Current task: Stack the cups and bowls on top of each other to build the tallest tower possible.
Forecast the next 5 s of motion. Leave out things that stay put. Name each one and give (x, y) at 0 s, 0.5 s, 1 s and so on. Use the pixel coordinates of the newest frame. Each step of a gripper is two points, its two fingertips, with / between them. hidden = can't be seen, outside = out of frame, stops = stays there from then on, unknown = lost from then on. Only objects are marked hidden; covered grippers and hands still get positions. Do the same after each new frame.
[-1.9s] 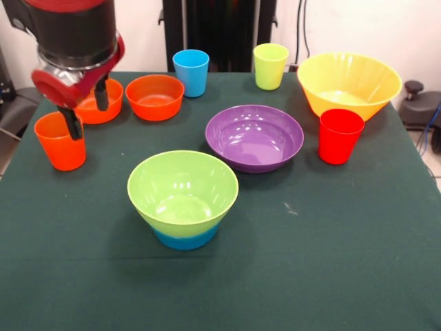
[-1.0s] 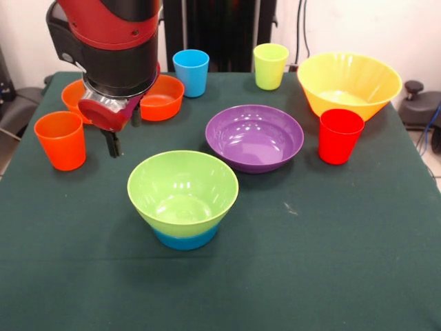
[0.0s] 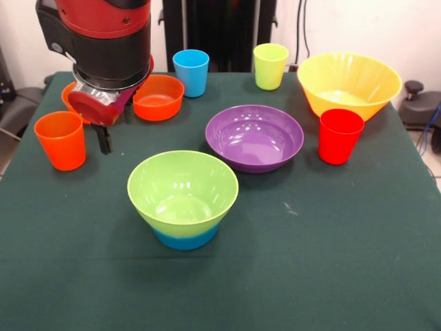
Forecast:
gripper: (130, 123)/(114, 145) (125, 124)/(110, 145) (111, 124)/(96, 145) (93, 119)/(77, 140) (54, 107)/(34, 126) (18, 98)/outside (47, 102)/(29, 122) (65, 105)/(49, 124) (71, 108)/(55, 128) (81, 110)/(67, 130) (85, 117)/(71, 137)

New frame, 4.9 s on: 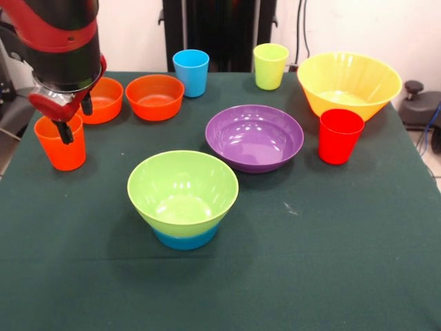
gripper: (89, 116)/(75, 136) (65, 114)/(49, 134) (42, 110)/(26, 129) (40, 108)/(25, 128) (41, 110)/(26, 129) (59, 120)/(46, 139) (73, 125)/(62, 144) (72, 130)/(61, 149) (58, 130)/(48, 149) (55, 129)/(45, 148) (67, 133)/(59, 152)

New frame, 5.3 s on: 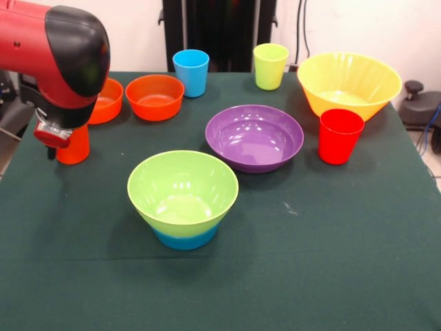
orange cup: (68, 136) (69, 131) (72, 124) (70, 122) (82, 114) (87, 108) (89, 103) (99, 81) (131, 82) (165, 93) (178, 96)
gripper: (67, 133)/(59, 152) (68, 132)/(59, 151) (64, 141)/(64, 141) (68, 141)/(68, 141) (79, 134)/(79, 134) (83, 129)/(83, 129) (83, 124)/(83, 124) (91, 104)/(91, 104) (130, 103)/(130, 103) (163, 115)/(163, 115) (174, 117)/(174, 117)

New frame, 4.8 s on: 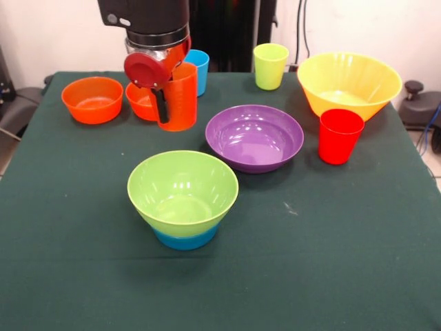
orange cup: (175, 96) (184, 98) (198, 112) (208, 128) (209, 135) (205, 138) (197, 137) (181, 129) (170, 118) (177, 105) (184, 97)
green bowl: (183, 193) (183, 193) (183, 194) (182, 196) (181, 198) stops
gripper: (171, 116)/(171, 116) (181, 116)/(181, 116) (195, 132)/(195, 132) (207, 148)/(207, 148) (208, 157)/(208, 157) (204, 160)/(204, 160) (196, 159)/(196, 159) (177, 148)/(177, 148) (163, 136)/(163, 136) (171, 125)/(171, 125) (178, 117)/(178, 117)

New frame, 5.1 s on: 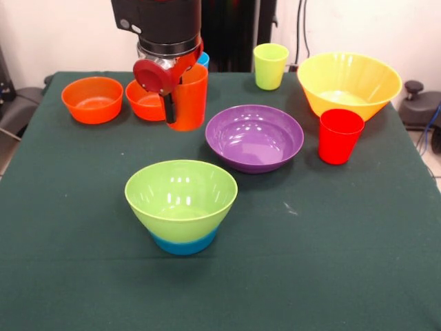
orange cup: (185, 96) (185, 95) (185, 96) (185, 103) (181, 118) (180, 128) (186, 142) (192, 156) (194, 160) (192, 162) (187, 166)
green bowl: (181, 200) (181, 200) (181, 200) (181, 200) (181, 200) (181, 200) (182, 198) (183, 192) (184, 188) (183, 190) (180, 197)
blue bowl: (183, 230) (183, 230) (183, 230) (183, 230) (183, 230) (183, 230) (183, 227) (183, 222) (183, 217) (182, 219) (180, 226)
gripper: (177, 116)/(177, 116) (177, 116)/(177, 116) (179, 117)/(179, 117) (178, 126)/(178, 126) (172, 141)/(172, 141) (172, 150)/(172, 150) (179, 164)/(179, 164) (185, 178)/(185, 178) (188, 181)/(188, 181) (185, 183)/(185, 183) (178, 188)/(178, 188)

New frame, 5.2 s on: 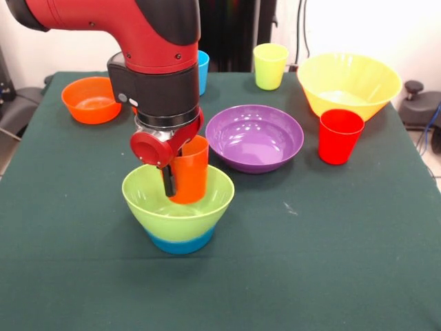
orange cup: (185, 168) (185, 168) (190, 171) (192, 177) (193, 179) (192, 180) (187, 183) (179, 186) (175, 187) stops
gripper: (178, 189)/(178, 189) (177, 189)/(177, 189) (184, 191)/(184, 191) (185, 198)/(185, 198) (186, 199)/(186, 199) (186, 200)/(186, 200) (181, 204)/(181, 204) (169, 210)/(169, 210) (164, 207)/(164, 207) (169, 186)/(156, 205) (160, 184)/(147, 203)

